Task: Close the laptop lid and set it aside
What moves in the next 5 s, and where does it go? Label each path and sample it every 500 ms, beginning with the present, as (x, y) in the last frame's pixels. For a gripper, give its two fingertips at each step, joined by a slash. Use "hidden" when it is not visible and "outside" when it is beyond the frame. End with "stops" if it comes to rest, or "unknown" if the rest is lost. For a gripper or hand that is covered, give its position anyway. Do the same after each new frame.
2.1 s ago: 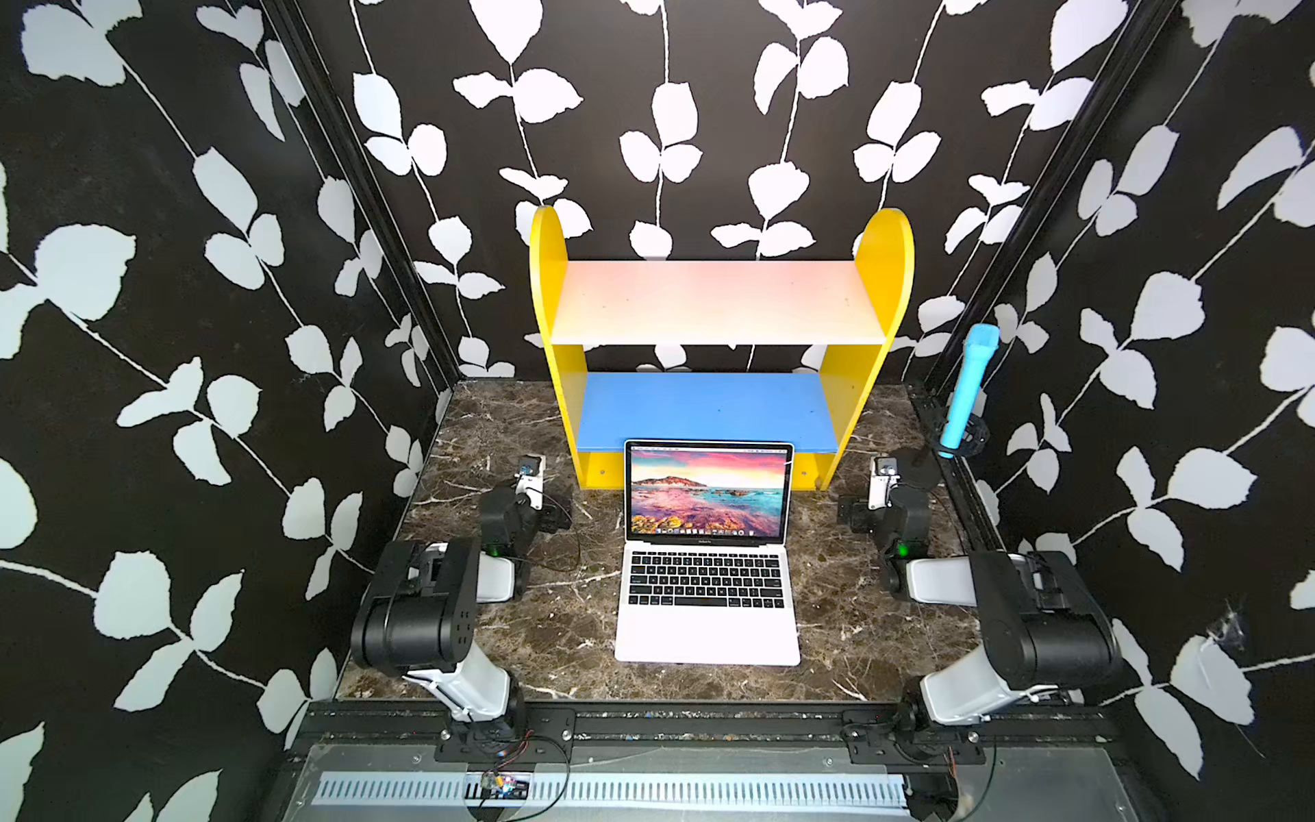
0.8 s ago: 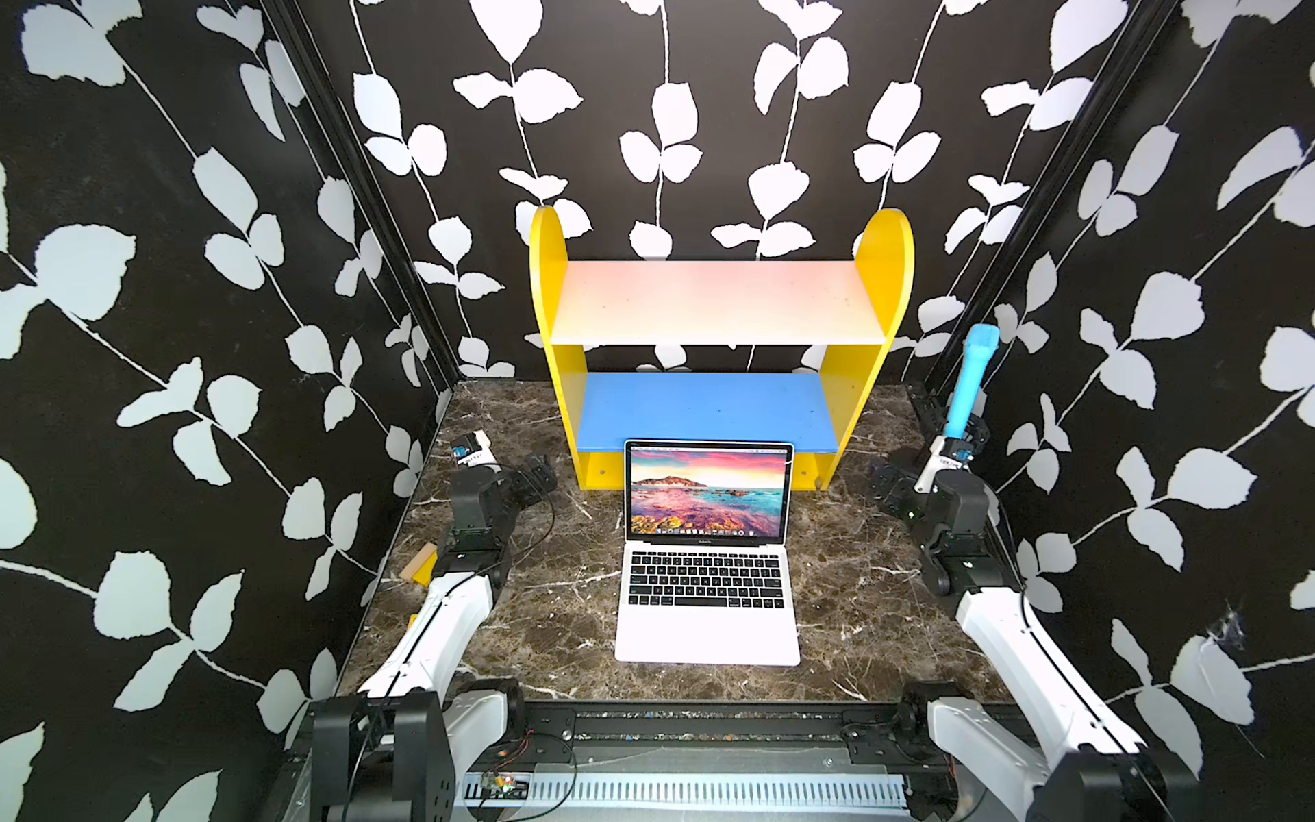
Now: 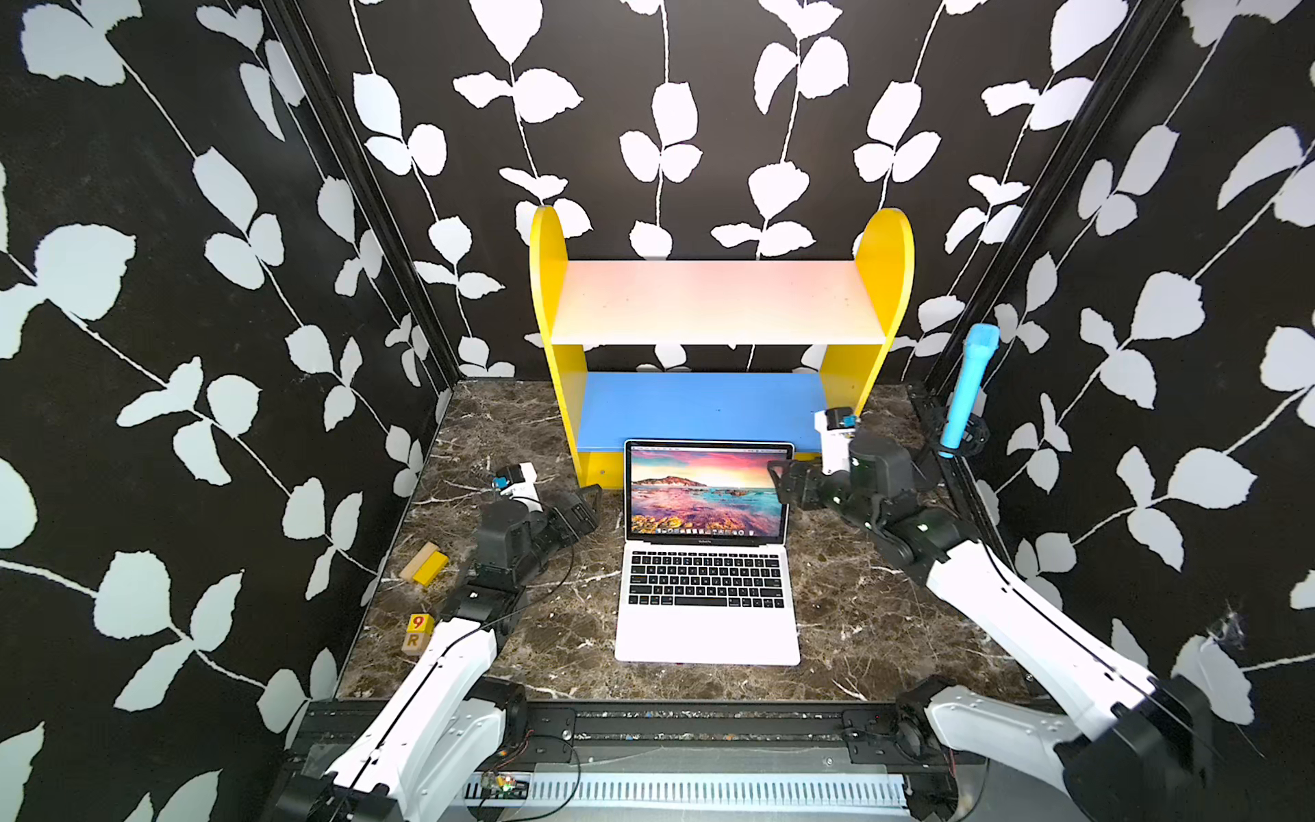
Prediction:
silver laptop: (707, 553) (707, 553) (707, 553) (707, 553) (707, 554) (707, 555) (709, 561) (709, 571) (709, 585) (709, 597) (709, 602)
left gripper: (577, 499)/(600, 485) (586, 516)/(594, 497) (595, 532)/(588, 509) (598, 538)/(586, 514) (598, 538)/(586, 514) (598, 538)/(586, 514) (598, 538)/(588, 516) stops
right gripper: (766, 464)/(793, 485) (739, 451)/(760, 468) (712, 437)/(726, 451) (692, 434)/(704, 445) (685, 442)/(697, 451) (682, 452)/(694, 458) (678, 464)/(690, 471) (676, 495)/(688, 501) (677, 528)/(701, 536) (679, 559)/(711, 568) (679, 584)/(711, 591)

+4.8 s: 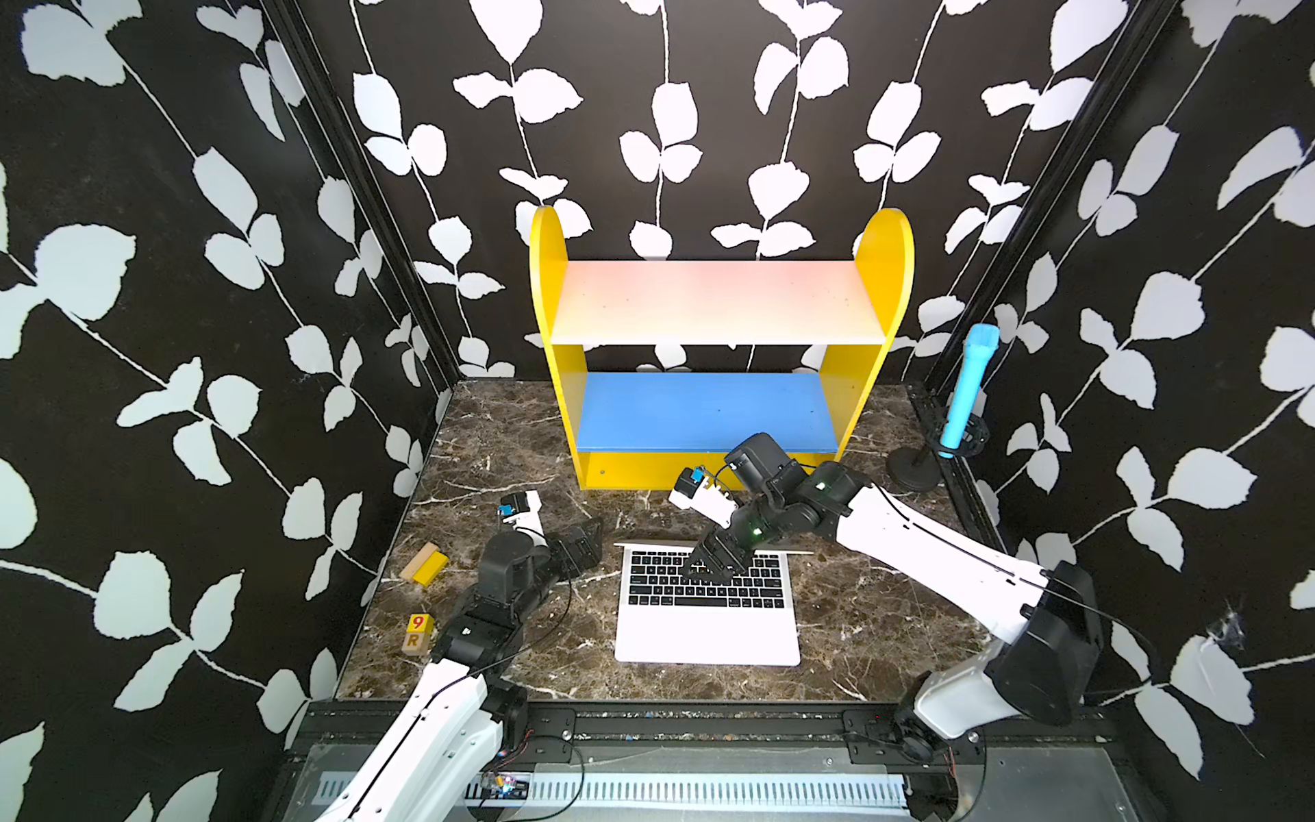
left gripper: (598, 540)/(598, 518) (598, 540)/(598, 518) (598, 540)/(598, 520) (598, 550)/(600, 528) (598, 559)/(602, 536) (599, 571)/(593, 548) (606, 582)/(592, 555) (629, 594)/(612, 571) (633, 610)/(643, 604) (637, 610)/(653, 600) (640, 600)/(653, 591)
right gripper: (680, 573)/(711, 582) (678, 600)/(711, 606) (680, 627)/(711, 633) (677, 639)/(706, 643) (674, 651)/(701, 653) (711, 629)/(739, 641) (760, 608)/(785, 631) (781, 623)/(801, 639) (770, 619)/(791, 633) (764, 614)/(783, 627) (766, 607)/(780, 618)

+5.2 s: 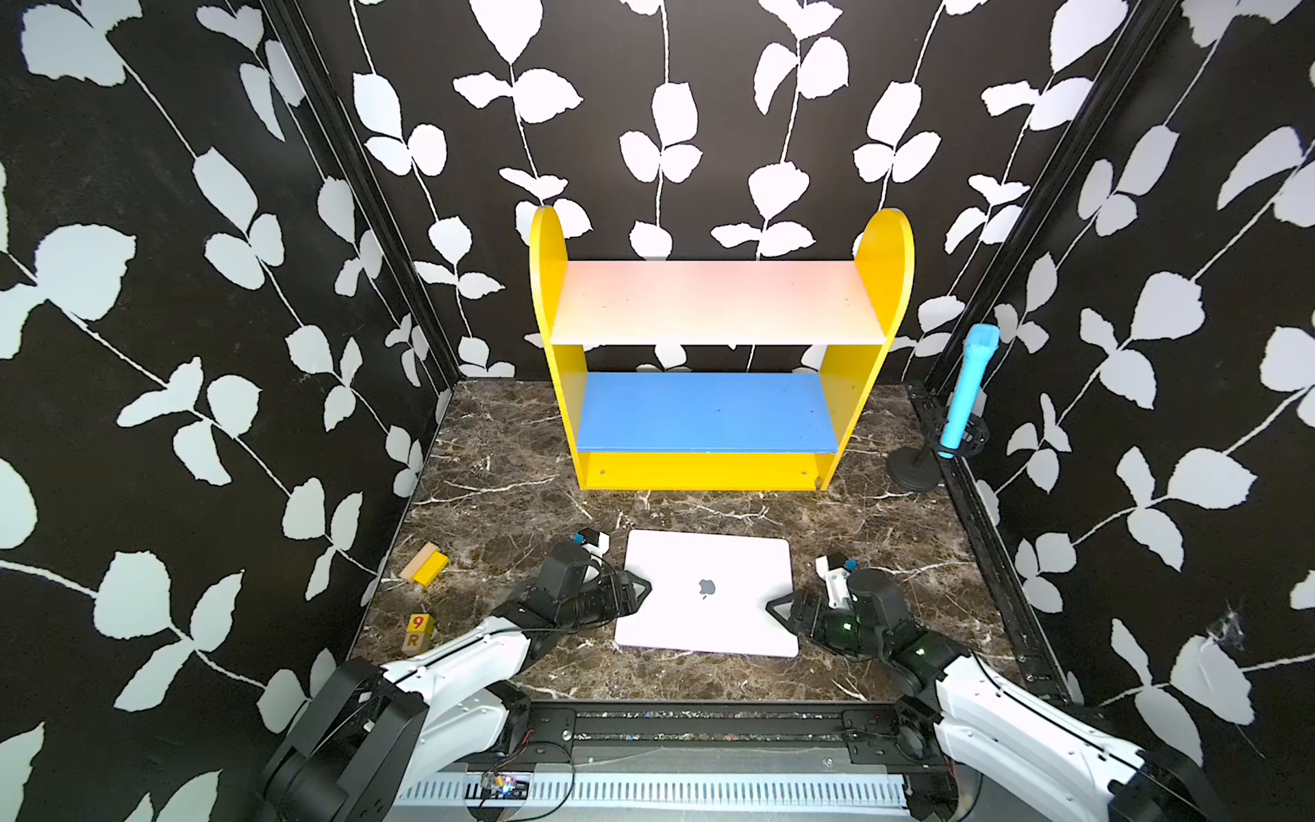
silver laptop: (707, 594) (711, 594) (713, 596) (715, 594) (713, 589) (713, 576) (714, 556) (716, 533) (721, 506) (726, 474) (731, 438)
left gripper: (641, 596)/(653, 588) (643, 596)/(653, 590) (643, 600)/(653, 594) (641, 600)/(652, 594) (639, 593)/(648, 587) (636, 585)/(642, 579) (634, 569)/(640, 563) (633, 549)/(639, 543) (634, 519)/(640, 513) (634, 486)/(640, 480) (633, 451)/(638, 445)
right gripper: (766, 604)/(779, 614) (773, 606)/(783, 614) (777, 608)/(787, 616) (777, 608)/(787, 616) (778, 603)/(787, 612) (779, 592)/(787, 599) (782, 573)/(789, 580) (787, 551)/(793, 558) (797, 526)/(802, 532) (806, 496)/(811, 502) (815, 463)/(819, 470)

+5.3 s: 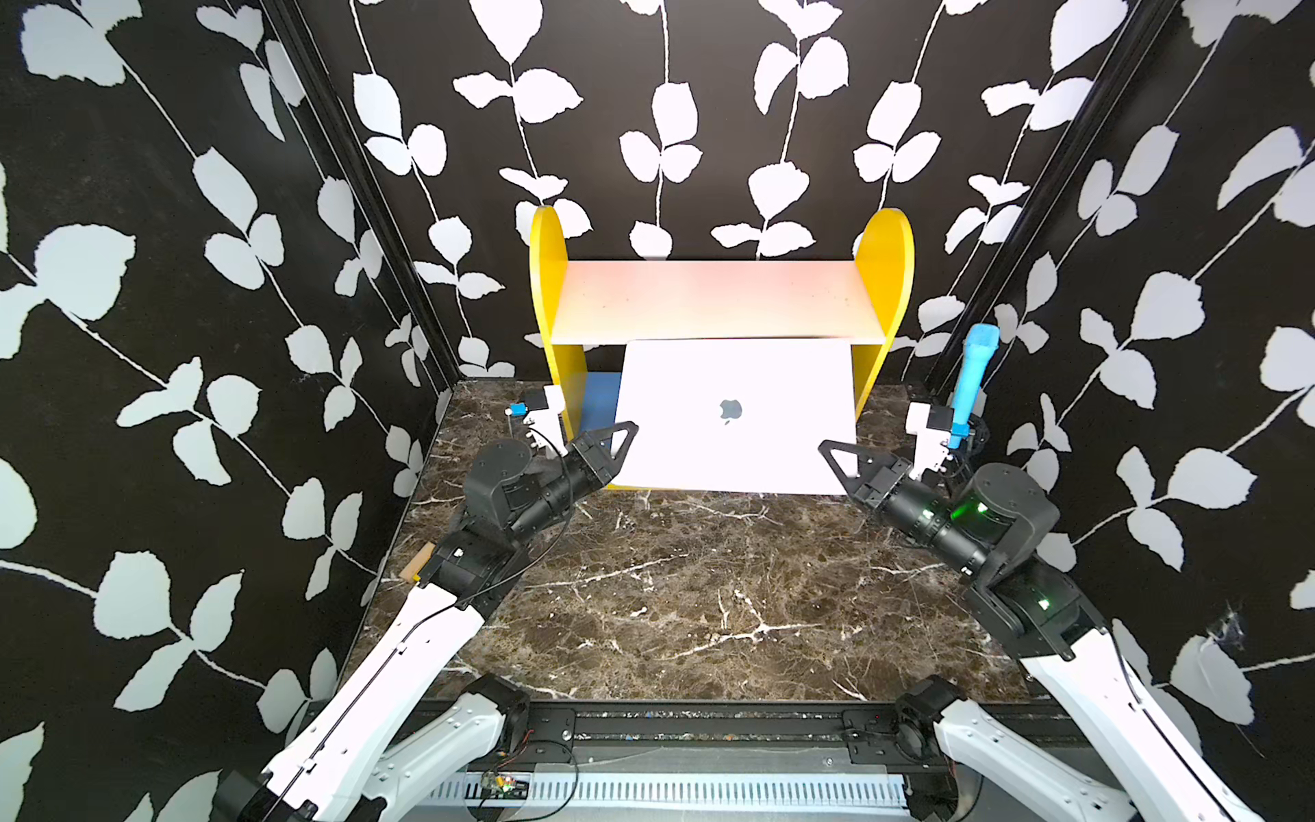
silver laptop: (734, 417) (732, 380) (725, 353) (725, 327) (719, 314) (719, 310) (721, 293) stops
left gripper: (633, 429)/(637, 423) (631, 393)/(635, 386) (631, 366)/(635, 360) (635, 339)/(639, 333) (633, 327)/(637, 321) (633, 321)/(637, 314) (636, 299)/(640, 292) (638, 287)/(644, 277) (645, 294)/(660, 271) (653, 306)/(674, 274) (649, 310)/(670, 277)
right gripper: (820, 444)/(824, 450) (818, 405)/(822, 411) (805, 374)/(810, 380) (803, 343)/(808, 349) (797, 327)/(801, 333) (795, 323)/(799, 329) (797, 309)/(801, 316) (789, 305)/(796, 315) (773, 307)/(786, 331) (768, 312)/(786, 344) (768, 312)/(790, 347)

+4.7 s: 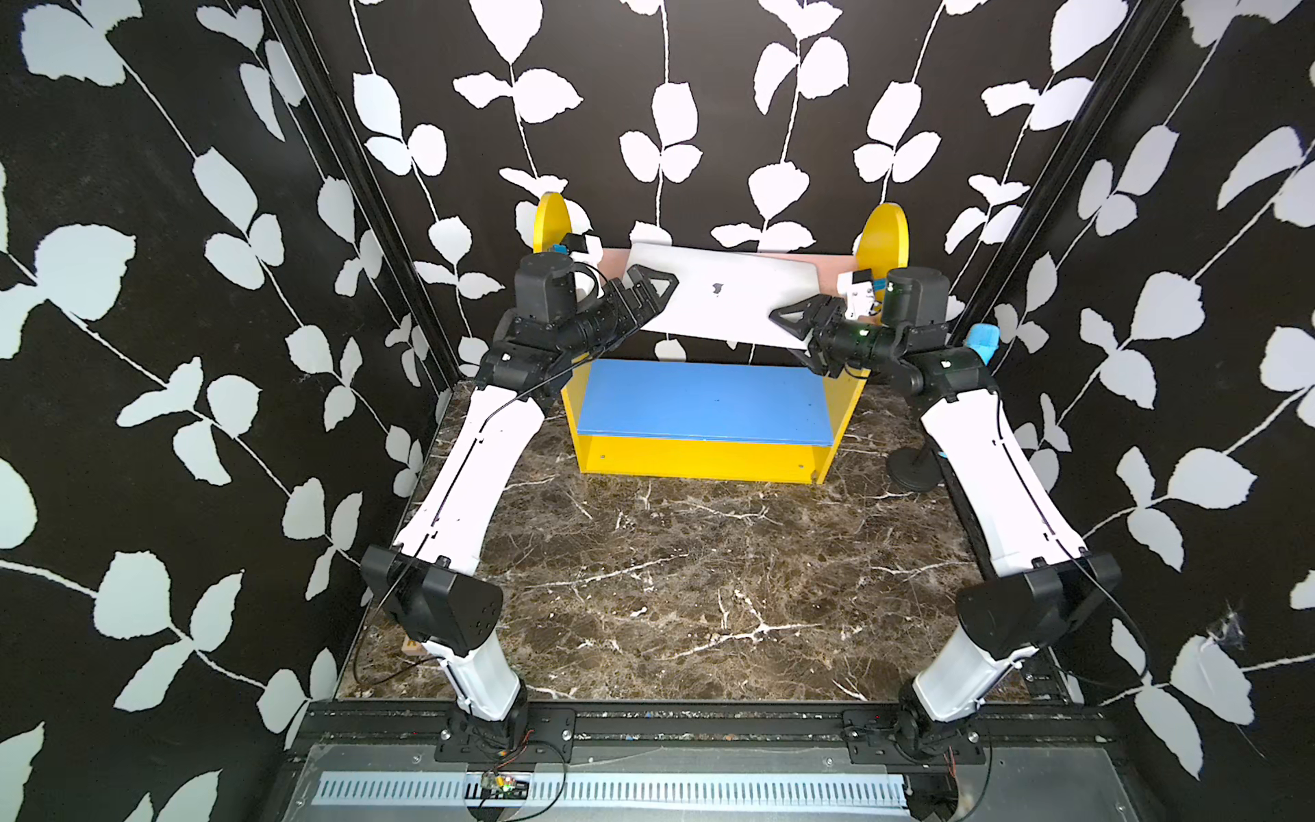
left gripper: (655, 310)/(676, 277) (645, 310)/(666, 277) (631, 313)/(646, 281) (622, 330)/(639, 299) (619, 355)/(636, 325) (632, 377)/(651, 351) (655, 366)/(667, 351) (669, 350)/(674, 342) (677, 344)/(682, 338) (684, 339)/(688, 333) (685, 334)/(690, 330)
right gripper: (768, 314)/(789, 347) (768, 310)/(791, 347) (769, 310)/(792, 348) (777, 313)/(800, 351) (794, 327)/(812, 358) (781, 351)/(800, 371) (754, 360)/(768, 370) (742, 356)/(749, 362) (738, 351)/(745, 355) (741, 345)/(747, 349) (751, 339)/(757, 344)

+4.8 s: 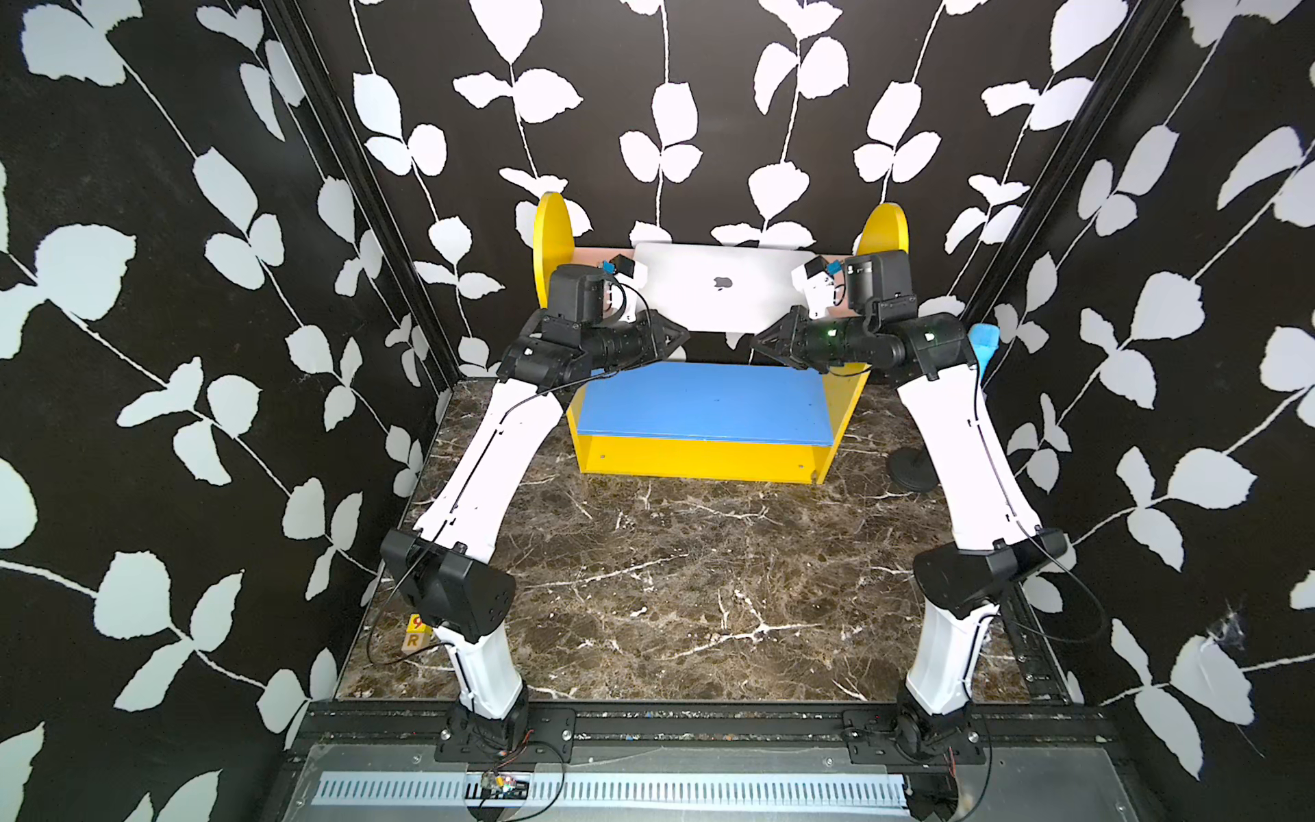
left gripper: (686, 335)/(690, 331) (684, 333)/(688, 329) (679, 331)/(683, 325) (676, 331)/(681, 325) (678, 331)/(683, 325) (662, 351)/(673, 338) (641, 376)/(658, 354) (619, 408)/(637, 382) (580, 440)/(601, 418) (525, 467)/(576, 459) (505, 488)/(574, 490)
right gripper: (748, 341)/(754, 345) (756, 337)/(762, 341) (761, 337)/(767, 341) (764, 337)/(770, 341) (764, 335)/(772, 343) (778, 355)/(790, 370) (795, 380)/(813, 403) (815, 418)/(831, 445) (832, 469)/(857, 486) (852, 495)/(906, 504) (861, 501)/(933, 506)

